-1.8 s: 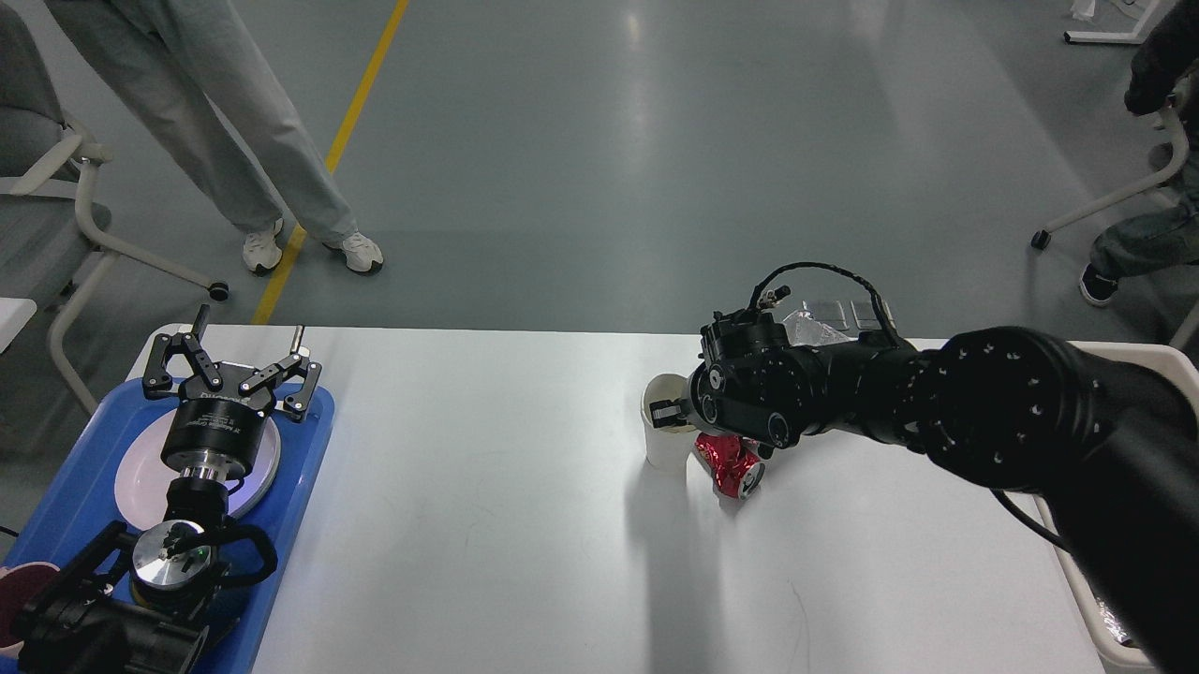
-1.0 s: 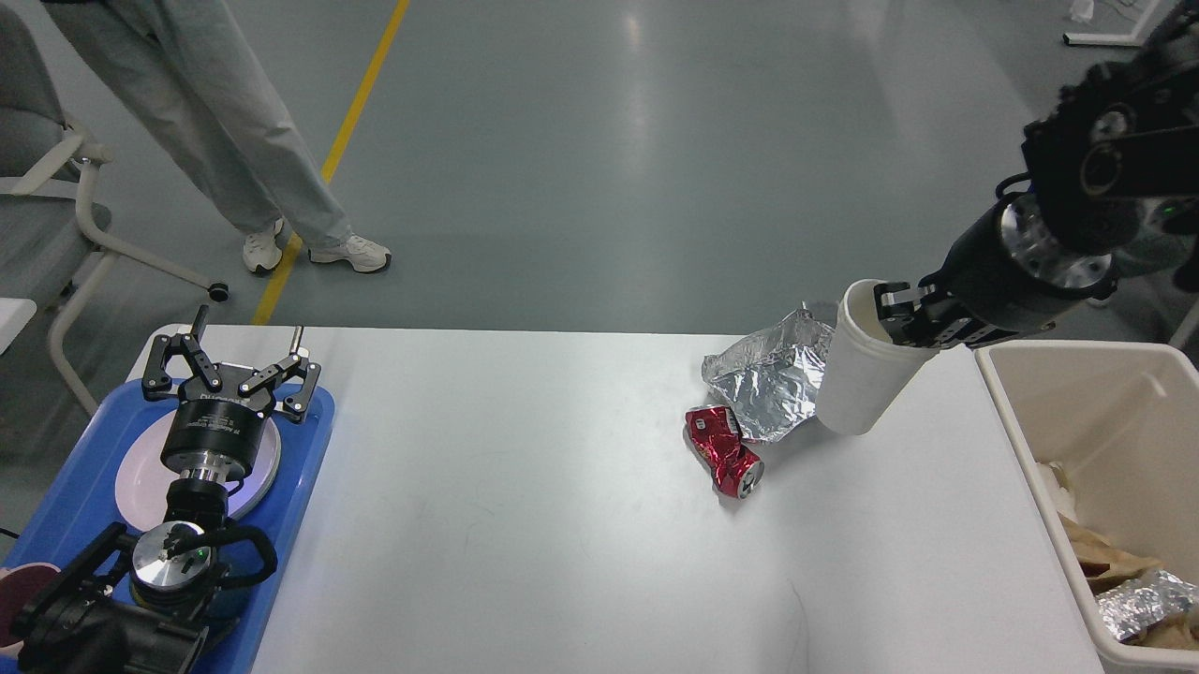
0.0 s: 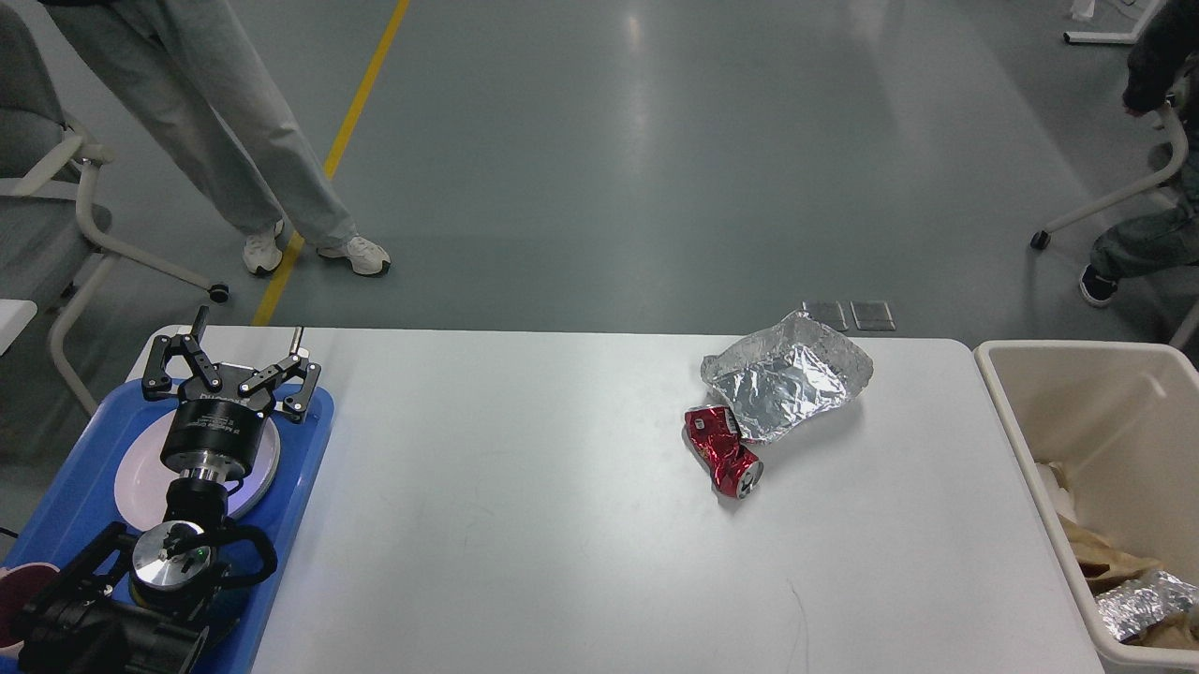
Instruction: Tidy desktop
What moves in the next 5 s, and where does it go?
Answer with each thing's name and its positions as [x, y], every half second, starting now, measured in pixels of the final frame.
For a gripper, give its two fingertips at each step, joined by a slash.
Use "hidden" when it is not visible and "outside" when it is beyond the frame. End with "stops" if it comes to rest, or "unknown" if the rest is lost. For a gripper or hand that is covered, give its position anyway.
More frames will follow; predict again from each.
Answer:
white paper cup: hidden [1190, 543] [1175, 591] [1154, 623] [1114, 612] [1112, 610] [1113, 610] [1113, 610] [1113, 610] [1113, 610] hidden
robot's right gripper: outside outside outside [1174, 585]/outside [1197, 558]/outside [1133, 446]/outside [938, 420]/[1044, 401] [867, 372]/[977, 376] [822, 361]/[909, 388] [800, 396]/[864, 437] [806, 402]/[860, 441]

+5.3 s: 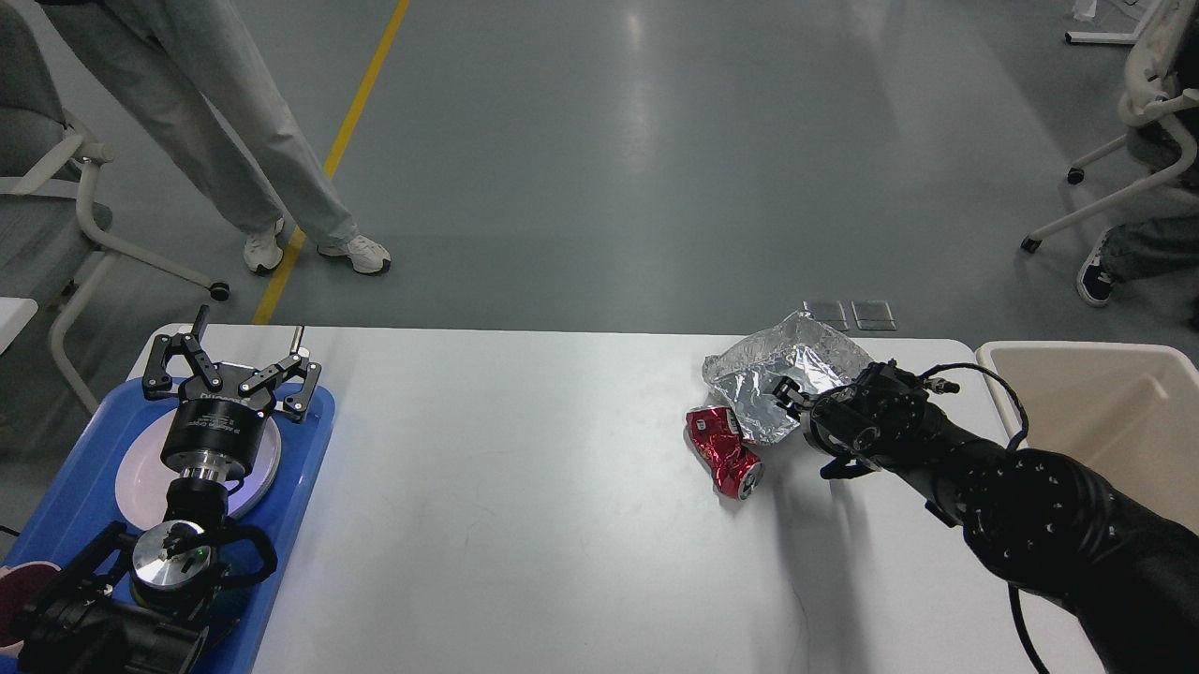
crumpled aluminum foil tray: [789, 378] [797, 383] [811, 388] [872, 369] [971, 369] [1114, 387] [1179, 482] [1164, 528] [1145, 550] [1130, 557] [1127, 557]
crushed red can: [723, 451] [714, 461] [702, 474] stops
robot's right gripper: [792, 406]/[836, 438] [809, 441]/[809, 441] [831, 443]/[831, 443] [898, 419]/[898, 419] [993, 442]/[993, 442] [1161, 452]/[1161, 452] outside outside [1173, 588]/outside [1186, 574]/outside [1145, 460]/outside

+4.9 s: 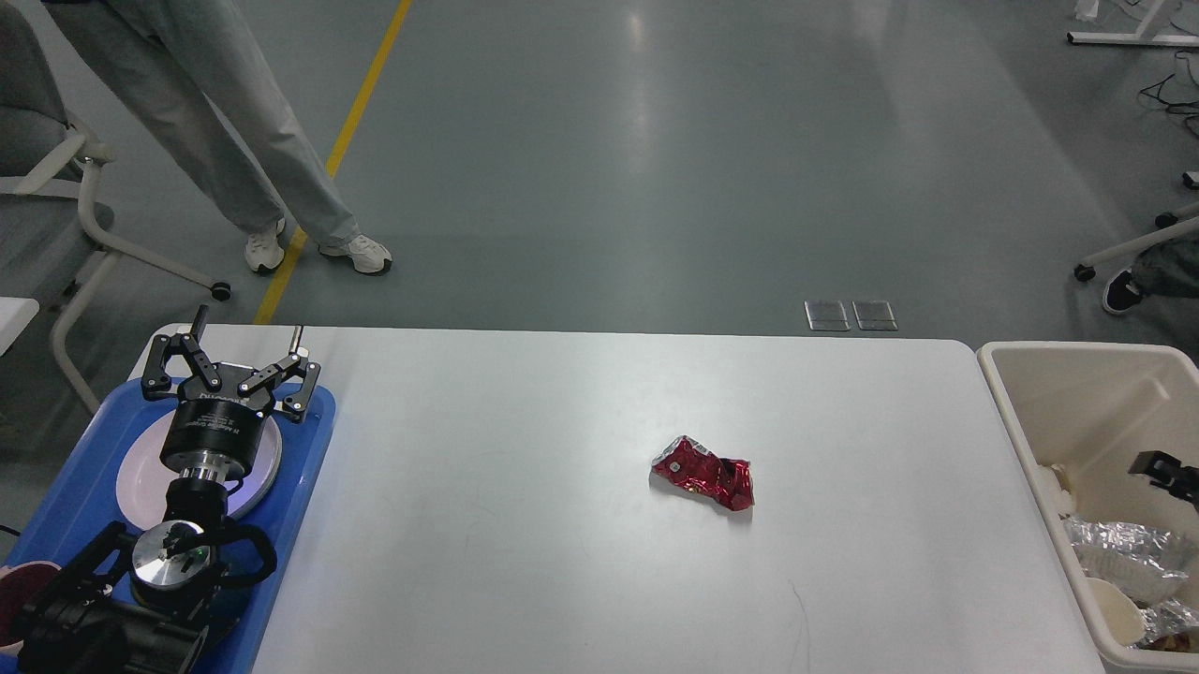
crushed red can: [702, 474] [702, 474] [702, 474] [702, 474] [702, 474] [702, 474] [701, 475] [700, 476] [703, 475] [731, 463] [820, 423]
robot's right gripper: [1162, 476]/outside [967, 356]/[1074, 347] [869, 387]/[973, 349] [746, 383]/[825, 347] [661, 469]/[710, 417] [675, 484]/[724, 438] [677, 490]/[716, 455] [693, 465]/[693, 465] [708, 471]/[708, 471] [717, 465]/[717, 465] [810, 426]/[810, 426]

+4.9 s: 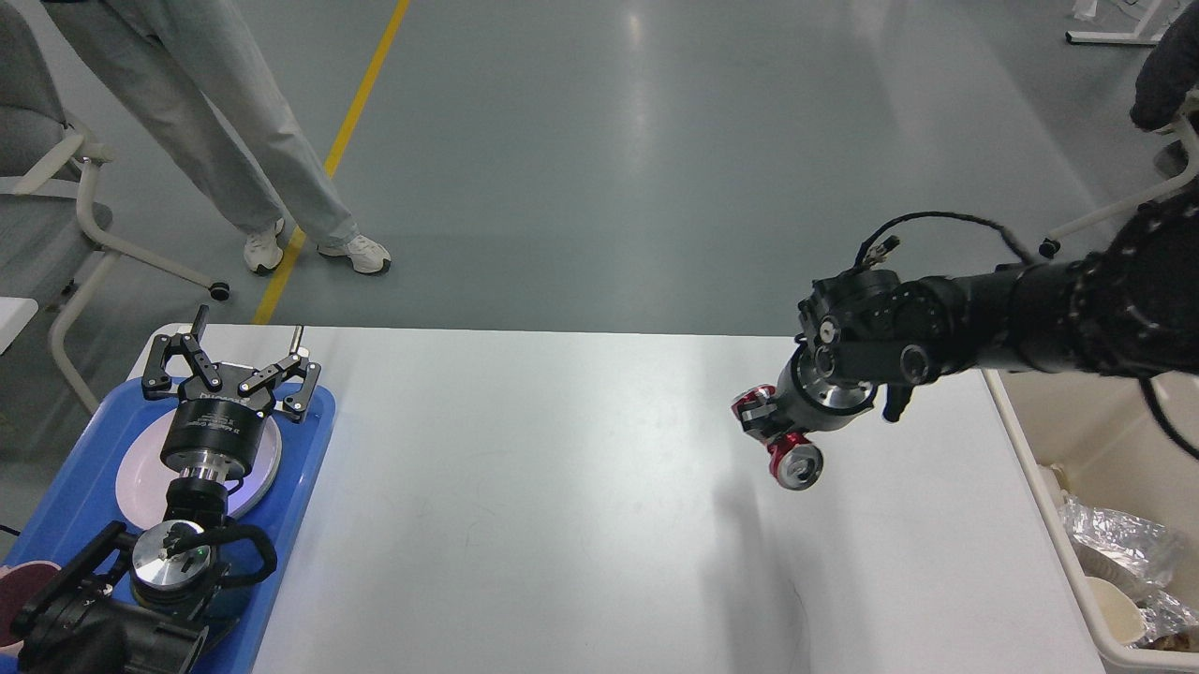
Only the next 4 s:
crushed red can: [779, 438] [921, 384] [1124, 389] hidden [1167, 595] [1167, 588] [1158, 556] [1120, 512] [1095, 508]
robot's right gripper: [766, 435]/[766, 435] [913, 379]/[913, 379] [1107, 382]/[1107, 382] outside [1184, 594]/[1184, 594] [1185, 593]/[1185, 593] [1156, 541]/outside [1184, 497]/outside [1143, 319]/[1140, 389]

